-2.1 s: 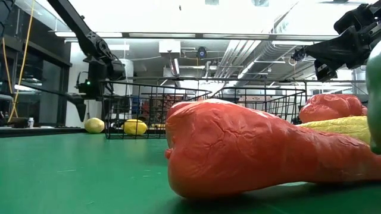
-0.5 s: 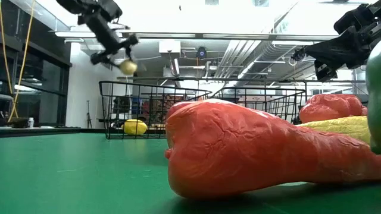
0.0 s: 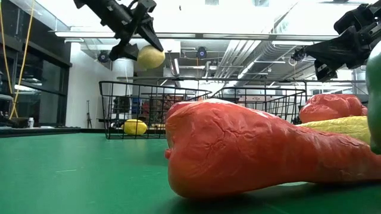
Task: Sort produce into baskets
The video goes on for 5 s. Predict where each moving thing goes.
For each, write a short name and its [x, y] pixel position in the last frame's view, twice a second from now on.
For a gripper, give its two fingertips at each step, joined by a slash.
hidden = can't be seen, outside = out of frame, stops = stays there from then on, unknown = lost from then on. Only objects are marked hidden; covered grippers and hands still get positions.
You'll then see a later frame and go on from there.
pale yellow fruit: [151, 57] [159, 92] [167, 126] [167, 126] [169, 126] hidden hidden hidden hidden hidden hidden
yellow lemon: [135, 127] [135, 127] [135, 127] [135, 127] [139, 127] [145, 127] [148, 127] stops
robot's left gripper: [152, 64]/[162, 52] [145, 71]/[156, 56] [136, 80]/[137, 80] [194, 91]/[194, 91] [207, 95]/[207, 95] [204, 102]/[204, 102] [199, 77]/[199, 77] [171, 16]/[171, 16] [153, 8]/[153, 8] [149, 11]/[149, 11] [146, 17]/[146, 17]
robot's right gripper: [306, 50]/[306, 50] [306, 50]/[306, 50] [306, 50]/[306, 50] [306, 50]/[306, 50] [306, 50]/[306, 50] [306, 50]/[306, 50] [306, 50]/[306, 50] [306, 51]/[306, 51] [313, 16]/[313, 16] [299, 33]/[299, 33] [354, 84]/[354, 84]

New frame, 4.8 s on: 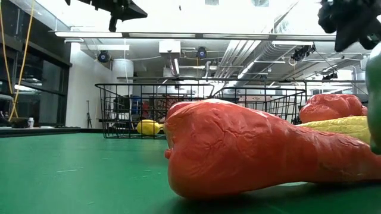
dark green cucumber: hidden hidden hidden hidden hidden [290, 31] [262, 48] hidden hidden hidden hidden
yellow corn cob: [344, 131] [344, 131] [344, 131] [344, 131] [344, 131] [344, 131] [344, 131] [344, 131] [344, 131] [344, 131] [303, 99]
robot's left gripper: [147, 15]/[147, 15] [145, 18]/[145, 18] [145, 18]/[145, 18] [145, 18]/[145, 18] [145, 18]/[145, 18] [144, 19]/[144, 19] [144, 19]/[144, 19] [144, 21]/[144, 21] [143, 23]/[143, 23] [142, 25]/[142, 25] [153, 36]/[153, 36]
robot's right gripper: [337, 53]/[337, 53] [360, 109]/[375, 109] [350, 130]/outside [372, 143]/outside [379, 109]/outside [265, 18]/[267, 21] [247, 65]/[256, 69] [254, 25]/[267, 47] [340, 25]/[360, 64] [339, 130]/[362, 139] [298, 27]/[302, 32]

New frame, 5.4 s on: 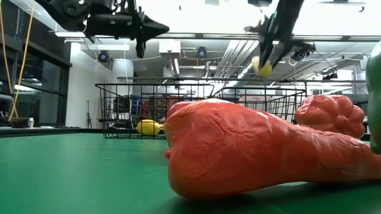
red apple: [189, 122] [189, 122] [189, 122] [189, 122] [189, 122] [189, 122] hidden hidden [196, 14] hidden [173, 17]
robot's left gripper: [169, 30]/[169, 30] [174, 23]/[174, 23] [180, 15]/[180, 15] [175, 13]/[175, 13] [123, 46]/[123, 46] [109, 48]/[109, 48] [114, 39]/[114, 39] outside outside outside outside
robot's right gripper: [259, 72]/[265, 74] [249, 79]/[264, 90] [324, 31]/[343, 53] [265, 56]/[292, 83] [214, 51]/[230, 84] [183, 75]/[187, 83] [189, 123]/[193, 121] [197, 81]/[199, 84] outside outside [164, 30]/[175, 40]

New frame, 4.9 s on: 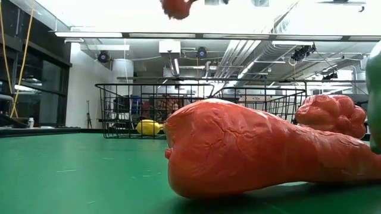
red apple: [177, 5] [159, 68] [157, 6] hidden hidden [198, 21] [176, 82] [149, 119] [145, 124] stops
robot's right gripper: outside/[182, 11] [154, 53]/[168, 66] outside outside outside [195, 4]/[210, 16] [170, 28]/[188, 44] outside/[206, 23] outside/[288, 11] [316, 47]/[345, 52] [301, 79]/[338, 95]

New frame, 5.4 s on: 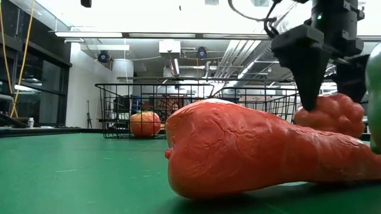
red bell pepper: [329, 117] [324, 115] [256, 46] [254, 72] [252, 97] [252, 114] [253, 117] [255, 121] stops
robot's right gripper: [309, 110]/[347, 118] [302, 107]/[330, 115] [243, 41]/[266, 50] [238, 52]/[259, 57] [234, 59]/[256, 66] [246, 57]/[267, 69] outside outside outside outside [361, 29]/[351, 45]

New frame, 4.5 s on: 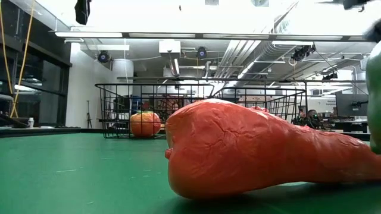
robot's left gripper: outside outside outside outside outside outside outside [131, 0]/[131, 0] stops
robot's right gripper: outside [361, 29]/[351, 45] outside outside outside outside outside outside outside outside [241, 70]/[259, 68]

